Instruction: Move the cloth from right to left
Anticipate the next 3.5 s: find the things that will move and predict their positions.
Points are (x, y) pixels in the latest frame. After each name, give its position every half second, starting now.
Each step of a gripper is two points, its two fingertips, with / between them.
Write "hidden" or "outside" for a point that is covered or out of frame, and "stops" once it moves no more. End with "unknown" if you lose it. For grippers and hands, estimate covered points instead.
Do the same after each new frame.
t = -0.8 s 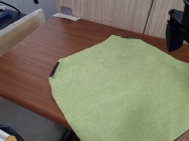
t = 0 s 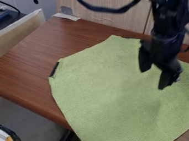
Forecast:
green cloth: (126, 89) (124, 89) (118, 86) (101, 75) (76, 65) (62, 61) stops
black robot gripper: (143, 72)/(161, 89) (139, 78)/(154, 95) (131, 74)/(146, 88) (112, 62)/(127, 74) (86, 52)/(102, 60) (72, 46)/(87, 54) (72, 43)/(87, 51) (71, 31)/(88, 40)

